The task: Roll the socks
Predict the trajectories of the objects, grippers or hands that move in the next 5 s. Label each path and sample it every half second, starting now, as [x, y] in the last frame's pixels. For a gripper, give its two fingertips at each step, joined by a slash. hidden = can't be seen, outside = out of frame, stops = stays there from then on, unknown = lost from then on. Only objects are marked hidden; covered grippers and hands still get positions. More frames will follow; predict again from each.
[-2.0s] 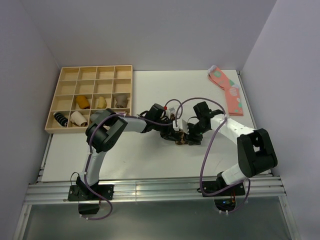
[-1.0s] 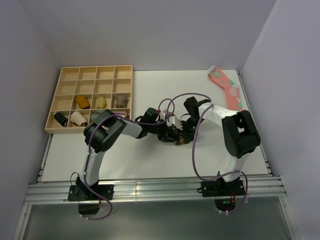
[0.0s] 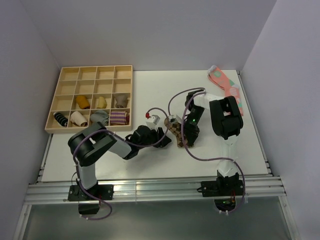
robot's left gripper: [167, 139]/[171, 140] [179, 135]/[183, 139] [184, 140]/[186, 144] [186, 140]/[187, 143] [188, 141]/[188, 142] [187, 141]/[188, 142] [184, 140]/[185, 141] [185, 140]/[186, 140] [184, 143]/[185, 143] stops
robot's right gripper: [191, 146]/[191, 144] [191, 146]/[191, 144] [191, 146]/[191, 145] [191, 146]/[191, 144] [191, 145]/[192, 142] [191, 131]/[193, 127] [194, 134]/[195, 128] [194, 144]/[194, 136] [191, 144]/[191, 135] [191, 149]/[190, 140] [190, 150]/[189, 141]

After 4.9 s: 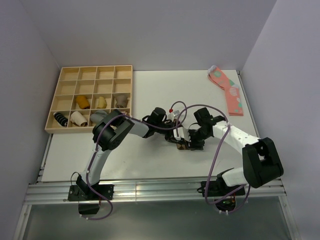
robot's left gripper: [184, 145]/[184, 144] [183, 146]/[184, 145] [180, 146]/[182, 145] [176, 143]/[179, 142] [165, 141]/[170, 141] [172, 137]/[178, 141] [178, 140]/[183, 146] [184, 144]/[184, 144] [186, 144]/[186, 144] [185, 143]/[185, 143] [182, 142]/[182, 142]
robot's right gripper: [191, 150]/[189, 141] [189, 150]/[188, 144] [188, 148]/[187, 145] [188, 148]/[187, 145] [189, 149]/[189, 147] [189, 148]/[190, 147] [190, 148]/[190, 147] [191, 148]/[192, 147] [191, 146]/[193, 144] [190, 132]/[192, 129] [193, 138]/[193, 132]

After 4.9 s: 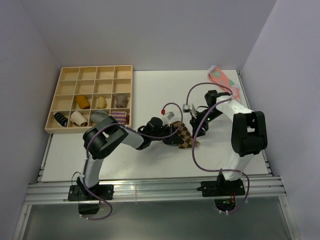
robot's left gripper: [182, 142]/[182, 142] [183, 142]/[183, 142] [183, 142]/[183, 142] [183, 143]/[183, 143] [183, 143]/[183, 143] [181, 143]/[182, 143] [177, 142]/[179, 142] [169, 140]/[173, 141] [176, 137]/[180, 140] [181, 141]/[184, 146] [182, 143]/[186, 148]
robot's right gripper: [193, 137]/[193, 132] [194, 143]/[193, 135] [193, 147]/[191, 138] [192, 148]/[190, 139] [191, 145]/[191, 142] [191, 146]/[190, 143] [189, 147]/[188, 144] [189, 146]/[189, 145] [190, 147]/[190, 145] [192, 148]/[192, 146] [193, 148]/[193, 146]

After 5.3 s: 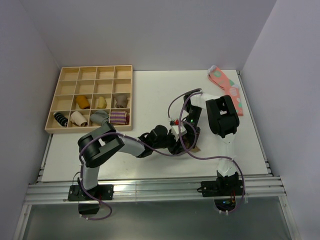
brown argyle socks: [186, 140] [188, 140] [189, 140] [189, 140] [186, 141] [183, 141] [183, 142] [182, 143] [181, 144] stops
robot's left gripper: [183, 143]/[187, 149] [185, 144]/[188, 149] [189, 147]/[189, 147] [188, 146]/[188, 146] [185, 147]/[185, 147] [182, 147]/[182, 147] [180, 148]/[180, 148] [180, 148]/[180, 148] [179, 149]/[179, 149] [178, 150]/[178, 150] [174, 148]/[176, 147]
robot's right gripper: [193, 148]/[194, 147] [194, 148]/[195, 146] [196, 148]/[197, 146] [193, 141]/[195, 138] [193, 132]/[195, 127] [196, 139]/[195, 131] [195, 149]/[193, 138] [192, 153]/[188, 143] [190, 153]/[186, 144] [187, 150]/[185, 145] [186, 148]/[185, 144]

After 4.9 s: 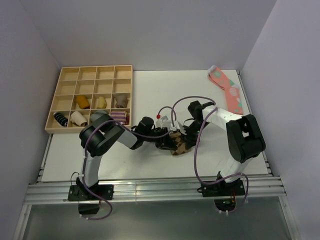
robot's left gripper: [175, 149]/[177, 148] [172, 144]/[174, 144] [163, 141]/[163, 141] [170, 140]/[170, 140] [170, 140]/[170, 140] [168, 140]/[171, 140] [163, 138]/[168, 139] [168, 140]/[173, 143] [176, 137]/[181, 142] [179, 142]/[183, 146] [180, 144]/[180, 144]

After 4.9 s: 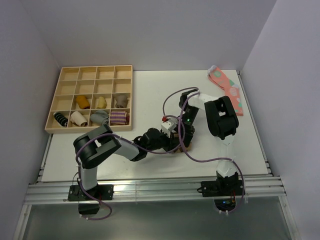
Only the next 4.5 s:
brown argyle socks: [179, 142] [178, 143] [178, 142] [177, 141] [176, 141] [174, 141] stops
robot's left gripper: [180, 144]/[180, 144] [179, 143]/[179, 143] [178, 142]/[178, 142] [178, 141]/[178, 141] [177, 140]/[177, 140] [177, 140]/[177, 140] [177, 140]/[177, 140] [171, 137]/[172, 137] [158, 135]/[162, 135] [157, 139]/[161, 141]
robot's right gripper: [186, 147]/[186, 144] [183, 137]/[184, 132] [190, 136]/[190, 129] [186, 148]/[184, 139] [186, 146]/[183, 137] [184, 148]/[182, 138] [182, 144]/[180, 138] [180, 143]/[178, 138] stops

